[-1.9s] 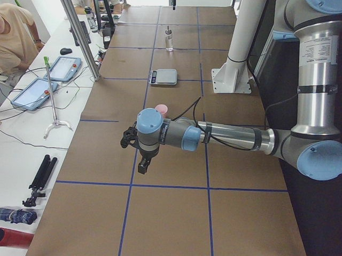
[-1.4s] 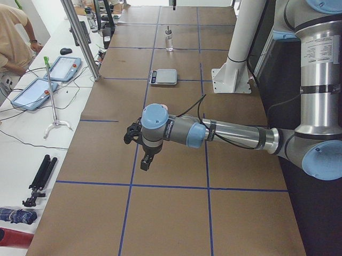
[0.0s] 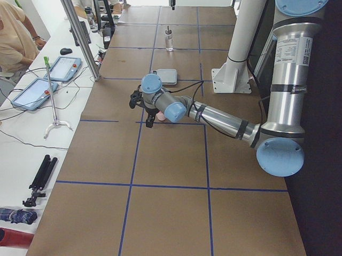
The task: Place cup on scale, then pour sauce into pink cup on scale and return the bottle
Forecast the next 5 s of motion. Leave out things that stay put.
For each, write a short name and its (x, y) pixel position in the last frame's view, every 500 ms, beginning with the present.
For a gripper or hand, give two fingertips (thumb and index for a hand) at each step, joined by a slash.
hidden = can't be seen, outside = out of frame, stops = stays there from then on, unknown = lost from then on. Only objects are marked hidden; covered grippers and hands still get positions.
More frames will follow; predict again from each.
pink cup: (161, 113) (161, 113) (161, 113) (161, 113) (161, 113) (161, 113) (162, 111) (162, 103) (163, 88) (164, 74) (164, 71)
hand on the right: (41, 45)/(46, 45) (39, 48)/(43, 49) (38, 51)/(40, 52) (37, 52)/(39, 54) (37, 51)/(40, 53) (39, 49)/(42, 50) stops
robot's left gripper: (151, 126)/(156, 112) (160, 109)/(163, 97) (159, 115)/(162, 103) (158, 119)/(160, 108) (158, 119)/(160, 111) (159, 118)/(160, 113) (160, 116)/(160, 114) (163, 106)/(163, 105) (163, 87)/(163, 87) (164, 74)/(164, 74) (163, 71)/(163, 71)

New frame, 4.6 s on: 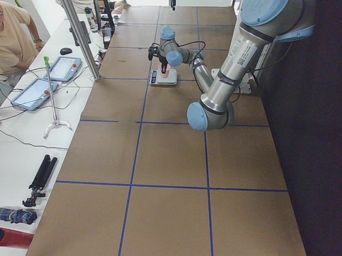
robot's left gripper: (164, 73)/(164, 73) (163, 71)/(163, 71) (160, 70)/(160, 70) (162, 72)/(162, 71) (164, 71)/(164, 71) (165, 71)/(165, 71) (165, 73)/(166, 67) (169, 72)/(171, 64) (167, 76)/(170, 67) (166, 79)/(168, 69) (165, 80)/(168, 70)
robot's right gripper: (175, 10)/(174, 8) (175, 11)/(174, 8) (175, 11)/(174, 8) (175, 11)/(174, 8) (176, 11)/(174, 8) (176, 11)/(174, 8) (175, 11)/(174, 8) (174, 11)/(172, 8) (171, 17)/(168, 14) (176, 27)/(173, 26) (180, 38)/(177, 36)

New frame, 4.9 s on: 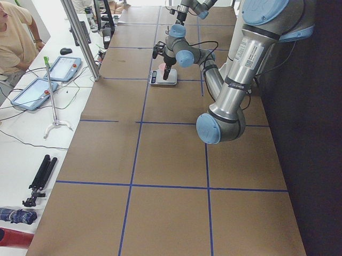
robot's right gripper: (179, 35)/(176, 33) (180, 44)/(178, 40) (178, 43)/(176, 38) (177, 43)/(176, 38) (177, 44)/(175, 38) (176, 47)/(174, 41) (175, 47)/(173, 41) (174, 46)/(173, 40) (173, 45)/(172, 39) (171, 46)/(170, 40) (170, 47)/(169, 41)

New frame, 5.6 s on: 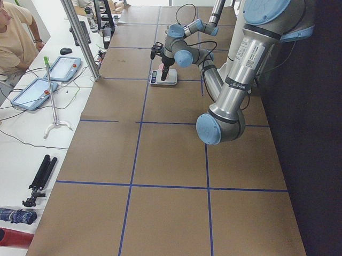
clear glass sauce bottle: hidden hidden (160, 38) (160, 42) (159, 46) hidden hidden hidden hidden hidden hidden
robot's left gripper: (163, 80)/(166, 70) (163, 80)/(166, 70) (160, 80)/(163, 69) (157, 82)/(160, 71) stops
robot's right gripper: (168, 46)/(168, 42) (166, 44)/(166, 40) (162, 45)/(162, 40) (160, 49)/(160, 42) (163, 52)/(162, 44) (166, 52)/(165, 44) (166, 53)/(165, 44) (167, 53)/(165, 45) stops

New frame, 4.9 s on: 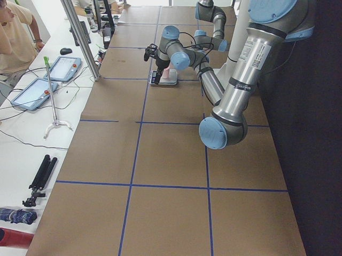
robot's right gripper: (167, 55)/(165, 48) (166, 54)/(165, 47) (167, 51)/(165, 44) (167, 49)/(165, 42) (166, 47)/(164, 41) (167, 45)/(164, 39) (167, 44)/(164, 38) (166, 43)/(165, 35) (166, 46)/(165, 38) stops

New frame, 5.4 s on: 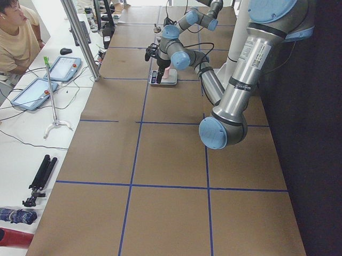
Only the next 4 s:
clear glass sauce bottle: (158, 36) (159, 35) (160, 33) (162, 34) (165, 36) hidden hidden hidden hidden
hand on the right: (40, 47)/(43, 49) outside outside outside (39, 49)/(42, 50) (38, 46)/(42, 47) (37, 41)/(41, 43) (36, 43)/(40, 46) (36, 48)/(39, 50)

